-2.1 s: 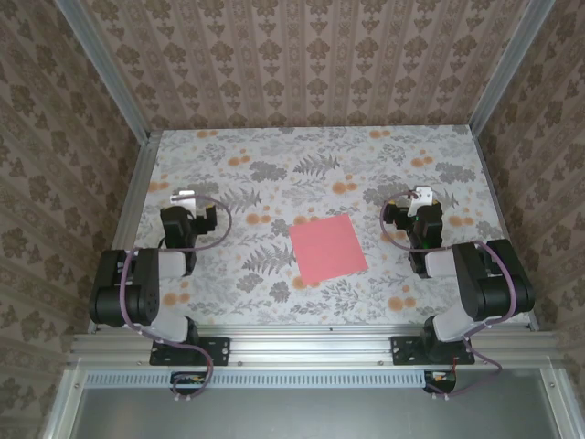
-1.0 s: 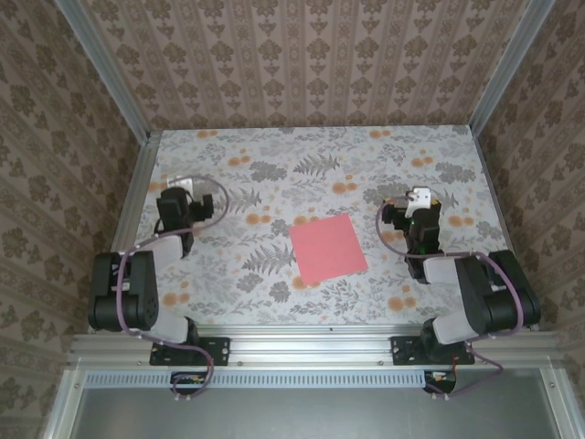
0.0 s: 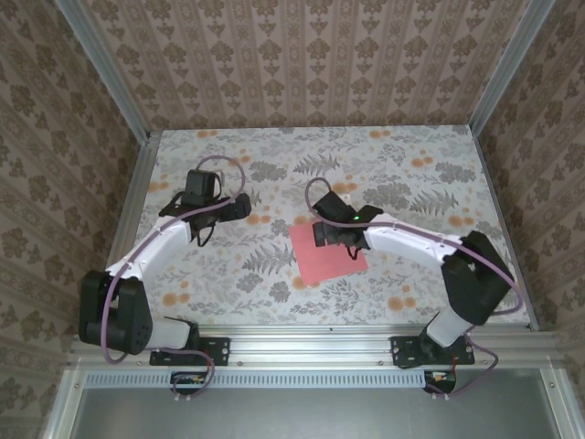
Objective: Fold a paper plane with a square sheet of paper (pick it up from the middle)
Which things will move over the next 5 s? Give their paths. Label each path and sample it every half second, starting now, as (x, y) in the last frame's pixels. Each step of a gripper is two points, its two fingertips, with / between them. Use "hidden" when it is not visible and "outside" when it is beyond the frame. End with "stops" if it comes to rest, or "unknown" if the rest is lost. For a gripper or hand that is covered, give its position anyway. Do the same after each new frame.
pink square sheet of paper: (327, 248) (327, 248) (327, 248) (322, 246) (316, 243) (309, 241) (303, 235) (296, 227) (293, 223) (293, 224) (297, 228)
robot's left gripper: (213, 210)/(243, 205) (212, 214)/(242, 207) (210, 219)/(239, 210) (209, 220)/(239, 212) (208, 224)/(237, 215) (220, 232)/(249, 223) (256, 232)/(277, 224) (274, 225)/(284, 218) (277, 224)/(283, 219) (277, 223)/(284, 218) (284, 225)/(287, 223)
robot's right gripper: (323, 234)/(356, 230) (309, 250)/(340, 242) (310, 251)/(340, 243) (310, 252)/(339, 246) (311, 251)/(333, 247) (304, 243)/(313, 245) (296, 222)/(301, 227) stops

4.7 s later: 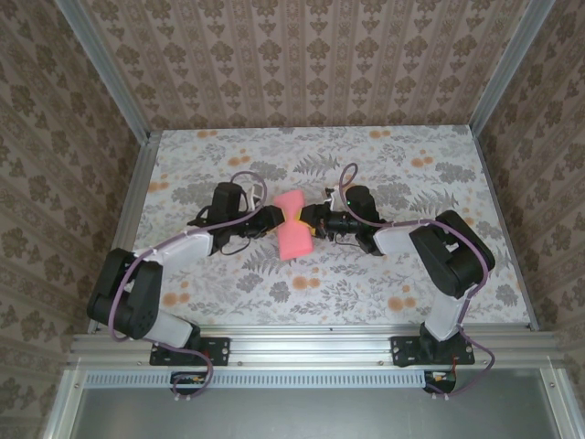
pink square sheet of paper: (293, 224) (299, 231) (305, 238) (312, 245) (321, 250) stops
robot's left gripper: (280, 223)/(285, 219) (286, 230)/(289, 228) (289, 237)/(289, 237) (296, 242)/(296, 242) (309, 245)/(309, 245) (309, 246)/(309, 246) (304, 246)/(311, 245) (302, 242)/(312, 240) (302, 243)/(311, 241) (303, 243)/(311, 242) (309, 245)/(316, 244)
robot's right gripper: (294, 219)/(297, 225) (299, 226)/(303, 231) (305, 232)/(313, 241) (323, 235)/(337, 241) (327, 246)/(344, 250) (327, 251)/(341, 253) (332, 254)/(343, 256) stops

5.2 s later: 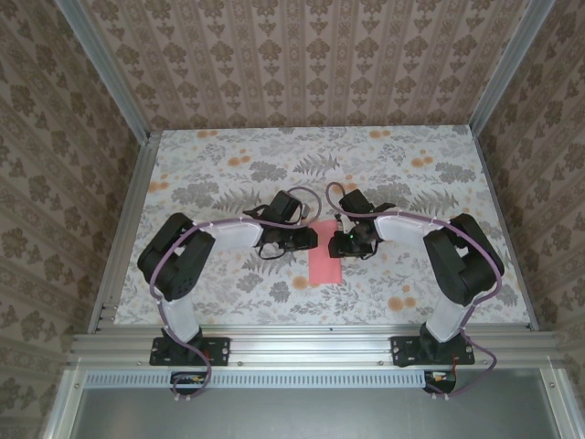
robot's right gripper: (333, 256)/(344, 256) (333, 256)/(344, 256) (333, 256)/(344, 256) (332, 246)/(344, 246) (325, 247)/(330, 247) (327, 255)/(332, 256) (327, 258)/(332, 259) (330, 267)/(335, 269) (330, 281)/(334, 281) (332, 283)/(335, 284) (326, 245)/(330, 246)

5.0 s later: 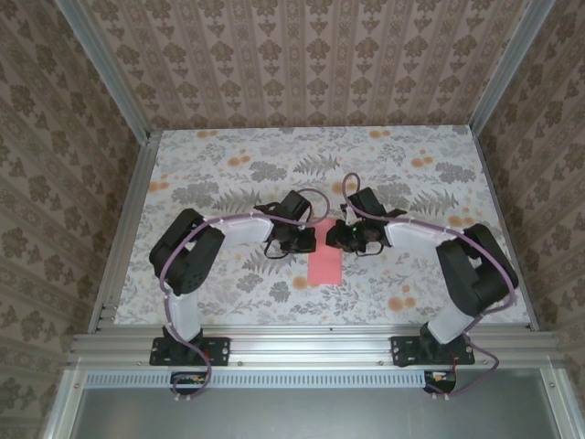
pink square sheet of paper: (324, 252) (324, 251) (324, 249) (324, 258) (309, 253) (308, 251) stops
robot's left gripper: (309, 250)/(311, 250) (309, 250)/(311, 250) (308, 250)/(310, 250) (309, 248)/(313, 248) (310, 253)/(314, 253) (304, 265)/(306, 265) (304, 264)/(305, 264) (303, 265)/(304, 265) (303, 265)/(304, 265) (296, 259)/(299, 259) (293, 248)/(300, 247)
robot's right gripper: (326, 245)/(330, 247) (329, 242)/(333, 244) (327, 233)/(331, 235) (330, 245)/(334, 248) (321, 243)/(324, 246) (320, 239)/(323, 243) (318, 232)/(322, 235) (320, 230)/(325, 233) (320, 221)/(325, 224) (318, 244)/(323, 246) (319, 242)/(323, 244)

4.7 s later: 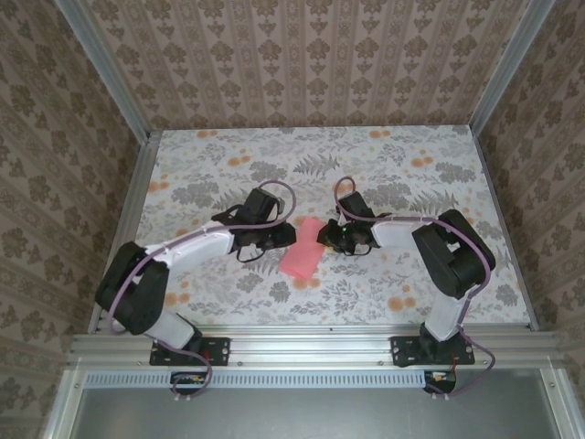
robot's left gripper: (288, 241)/(293, 240) (303, 262)/(309, 262) (308, 271)/(308, 271) (308, 272)/(308, 272) (308, 269)/(308, 269) (307, 267)/(307, 267) (305, 268)/(305, 268) stops
robot's right gripper: (319, 243)/(323, 245) (319, 242)/(323, 244) (320, 242)/(322, 244) (312, 260)/(313, 261) (317, 254)/(318, 254) (319, 246)/(319, 246) (317, 246)/(317, 246) (310, 251)/(311, 252) (312, 251)/(313, 251) (312, 250)/(314, 250) (323, 234)/(324, 235)

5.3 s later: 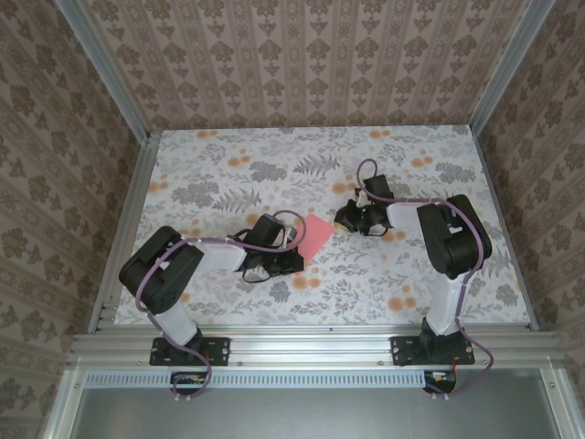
robot's left gripper: (302, 270)/(302, 270) (300, 252)/(308, 249) (262, 255)/(276, 248) (266, 263)/(279, 257) (274, 258)/(281, 255) (281, 254)/(283, 253) (285, 257)/(285, 257) (285, 259)/(290, 258) (298, 251)/(308, 249) (303, 251)/(313, 247) (300, 254)/(309, 250)
robot's right gripper: (335, 223)/(336, 224) (333, 228)/(342, 232) (315, 244)/(326, 247) (309, 238)/(320, 241) (309, 239)/(319, 241) (306, 234)/(315, 237) (307, 231)/(315, 233) (307, 240)/(314, 242) stops

